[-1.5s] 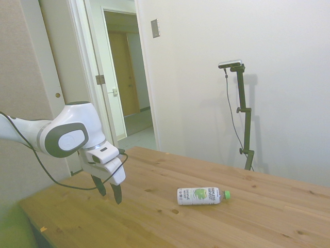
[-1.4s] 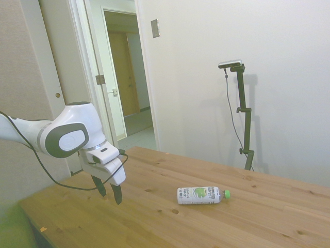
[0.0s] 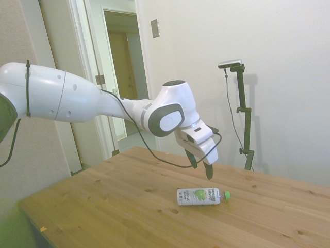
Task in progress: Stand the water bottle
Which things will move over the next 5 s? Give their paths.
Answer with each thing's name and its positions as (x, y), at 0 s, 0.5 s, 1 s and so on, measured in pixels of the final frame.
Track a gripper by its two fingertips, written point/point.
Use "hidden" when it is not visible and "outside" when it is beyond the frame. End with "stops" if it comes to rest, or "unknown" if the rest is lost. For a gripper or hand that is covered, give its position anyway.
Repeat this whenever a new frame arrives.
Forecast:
white water bottle with green cap: (202, 196) (202, 196) (202, 196) (202, 196) (202, 196) (201, 197) (199, 195) (196, 180) (189, 170) (190, 162) (191, 161)
gripper: (208, 176)/(195, 167) (228, 186)/(216, 173) (234, 195)/(223, 181) (232, 201)/(222, 187) (231, 205)/(221, 191) (230, 205)/(222, 193) (225, 197)/(221, 192) (217, 164)/(213, 161) (198, 152)/(195, 150) (198, 135)/(195, 134) (196, 145)/(193, 144)

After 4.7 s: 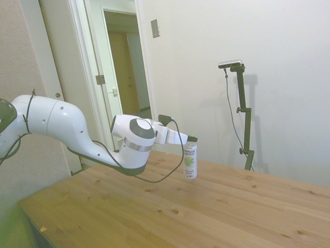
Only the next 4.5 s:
white water bottle with green cap: (190, 159) (191, 163) (193, 166) (194, 167) stops
gripper: (196, 138)/(193, 137) (196, 147)/(194, 146) (199, 148)/(196, 146) (202, 152)/(198, 149) (203, 142)/(194, 137) (197, 130)/(186, 125) (186, 141)/(174, 136) (170, 152)/(156, 148) (159, 157)/(143, 151) (152, 167)/(136, 161)

